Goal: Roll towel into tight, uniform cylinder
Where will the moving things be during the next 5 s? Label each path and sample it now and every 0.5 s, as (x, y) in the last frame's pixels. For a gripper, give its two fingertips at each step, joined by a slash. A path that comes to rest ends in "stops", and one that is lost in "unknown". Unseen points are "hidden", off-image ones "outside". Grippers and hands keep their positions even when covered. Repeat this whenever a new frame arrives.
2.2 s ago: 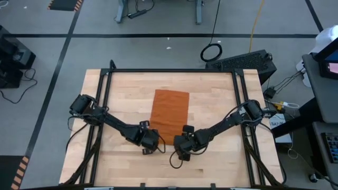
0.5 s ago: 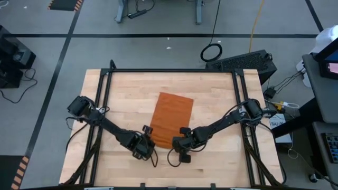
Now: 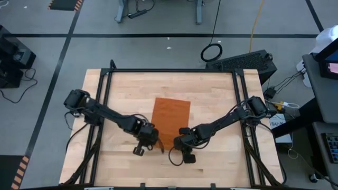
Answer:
robot's left gripper: (149, 144)/(149, 144) (149, 146)/(149, 146) (151, 142)/(151, 142) (152, 141)/(152, 141) (152, 141)/(152, 141) (154, 135)/(153, 139) (151, 132)/(149, 141) (151, 137)/(149, 145) (153, 136)/(151, 140) (149, 146)/(149, 146) (151, 147)/(151, 147)
robot's right gripper: (181, 151)/(181, 151) (182, 154)/(182, 153) (185, 153)/(185, 147) (180, 157)/(180, 149) (180, 150)/(181, 145) (180, 147)/(181, 147) (178, 151)/(178, 151) (178, 152)/(178, 152) (178, 152)/(178, 152) (180, 156)/(180, 154) (181, 161)/(182, 153)

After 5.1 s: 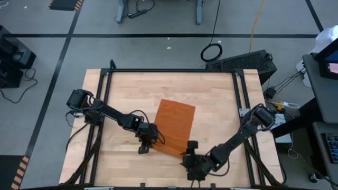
robot's left gripper: (151, 147)/(151, 147) (151, 147)/(151, 147) (152, 146)/(152, 148) (149, 137)/(146, 147) (150, 147)/(147, 153) (152, 143)/(151, 146) (150, 155)/(150, 155) (152, 148)/(152, 148) stops
robot's right gripper: (180, 163)/(180, 154) (178, 157)/(179, 151) (180, 153)/(180, 153) (181, 157)/(181, 156) (179, 155)/(179, 155) (179, 155)/(179, 155) (180, 161)/(180, 159) (183, 163)/(183, 156) (177, 166)/(177, 160) (177, 158)/(177, 153) (178, 154)/(179, 149)

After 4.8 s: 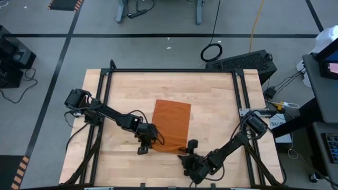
orange towel: (171, 127) (171, 127) (171, 127) (173, 127) (174, 130) (174, 131) (175, 131) (175, 131) (175, 131) (176, 131) (178, 132)
robot's left gripper: (151, 148)/(151, 148) (151, 148)/(151, 148) (151, 148)/(151, 148) (153, 144)/(152, 149) (150, 142)/(147, 153) (150, 148)/(147, 156) (148, 155)/(146, 159) (149, 152)/(147, 157) (152, 147)/(151, 151) (153, 145)/(152, 151) (155, 141)/(153, 146)
robot's right gripper: (178, 154)/(178, 149) (178, 155)/(179, 149) (179, 153)/(180, 146) (180, 153)/(180, 151) (180, 156)/(180, 155) (179, 159)/(179, 158) stops

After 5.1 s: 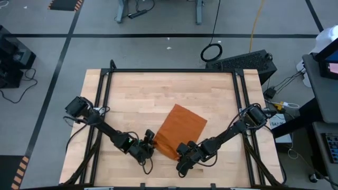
orange towel: (179, 132) (176, 138) (176, 141) (175, 140) (175, 140) (175, 139) (175, 138) (177, 138) (179, 139) stops
robot's left gripper: (155, 141)/(153, 145) (152, 142)/(152, 142) (146, 155)/(146, 155) (150, 153)/(150, 153) (152, 150)/(152, 150) (153, 150)/(153, 150) (154, 150)/(154, 150) (154, 150)/(154, 150) (153, 142)/(150, 149) (155, 148)/(150, 156) (159, 144)/(153, 153)
robot's right gripper: (180, 160)/(180, 160) (180, 164)/(180, 164) (181, 171)/(181, 170) (182, 169)/(183, 165) (180, 171)/(181, 167) (178, 172)/(181, 163) (179, 170)/(183, 159) (180, 169)/(184, 161) (182, 167)/(182, 166) stops

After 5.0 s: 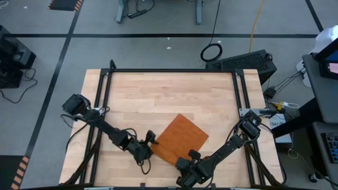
orange towel: (179, 140) (170, 138) (161, 137) (158, 137) (157, 137) (157, 138) (155, 140) (155, 140) (156, 142) (158, 142) (160, 142)
robot's left gripper: (159, 144)/(153, 153) (152, 142)/(151, 143) (137, 150)/(137, 152) (139, 155)/(138, 156) (138, 154)/(138, 156) (137, 156)/(136, 160) (133, 153)/(130, 164) (141, 161)/(138, 172) (140, 154)/(137, 164) (140, 153)/(139, 158) (139, 156)/(138, 156)
robot's right gripper: (183, 168)/(183, 168) (181, 164)/(181, 164) (174, 157)/(174, 157) (174, 166)/(175, 158) (168, 162)/(171, 152) (169, 161)/(170, 158) (169, 163)/(169, 163) (165, 164)/(165, 164) (165, 164)/(165, 164) (166, 167)/(166, 167) (167, 168)/(168, 165)

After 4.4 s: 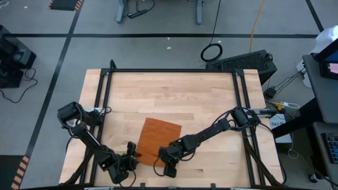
orange towel: (157, 142) (159, 142) (161, 141) (162, 139) (164, 137) stops
robot's left gripper: (140, 153)/(138, 159) (139, 155)/(138, 156) (141, 153)/(141, 154) (141, 151)/(141, 152) (144, 147)/(144, 149) (140, 145)/(137, 155) (141, 151)/(138, 161) (145, 145)/(143, 153) (144, 152)/(144, 152) (146, 152)/(146, 152) (146, 150)/(146, 151)
robot's right gripper: (166, 167)/(166, 167) (166, 168)/(166, 166) (168, 170)/(169, 162) (167, 168)/(170, 157) (168, 160)/(169, 157) (170, 160)/(171, 160) (170, 162)/(170, 162) (170, 163)/(170, 162) (171, 166)/(172, 163) (170, 174)/(171, 165) (171, 164)/(173, 156)

